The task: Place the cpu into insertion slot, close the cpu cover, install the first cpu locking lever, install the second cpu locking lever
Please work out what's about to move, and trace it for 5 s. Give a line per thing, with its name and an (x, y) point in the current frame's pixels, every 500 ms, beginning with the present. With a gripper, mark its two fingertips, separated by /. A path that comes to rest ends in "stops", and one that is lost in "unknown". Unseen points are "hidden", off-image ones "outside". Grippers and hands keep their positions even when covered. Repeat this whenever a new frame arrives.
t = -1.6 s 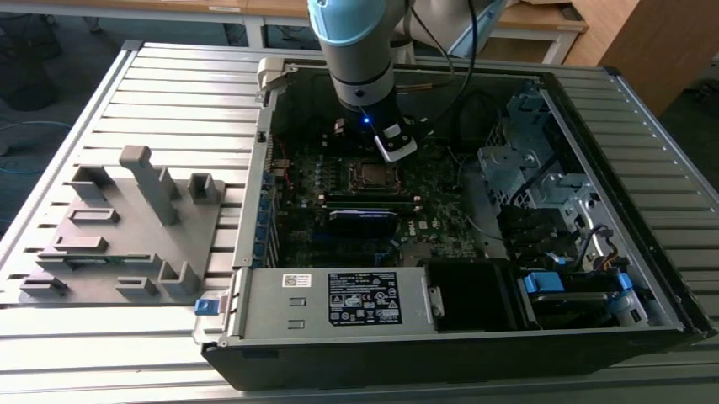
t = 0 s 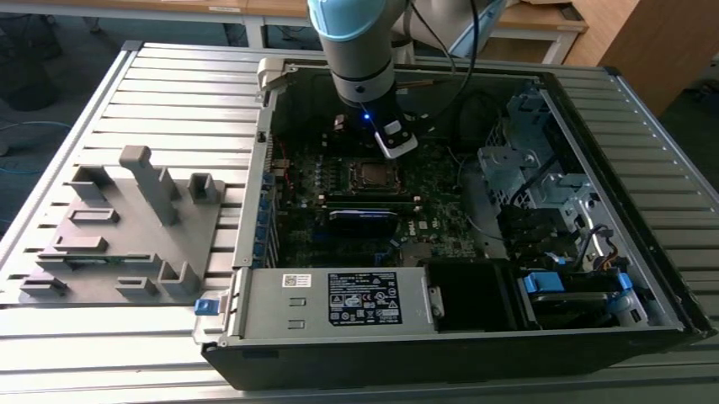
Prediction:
gripper: (382, 153)/(382, 153) (383, 148)/(383, 148) (383, 143)/(383, 143) (384, 138)/(384, 138) (385, 134)/(385, 134) (385, 134)/(385, 134) (382, 135)/(382, 135) (376, 138)/(375, 138) (373, 139)/(372, 139) (373, 141)/(372, 141) (374, 148)/(374, 148)

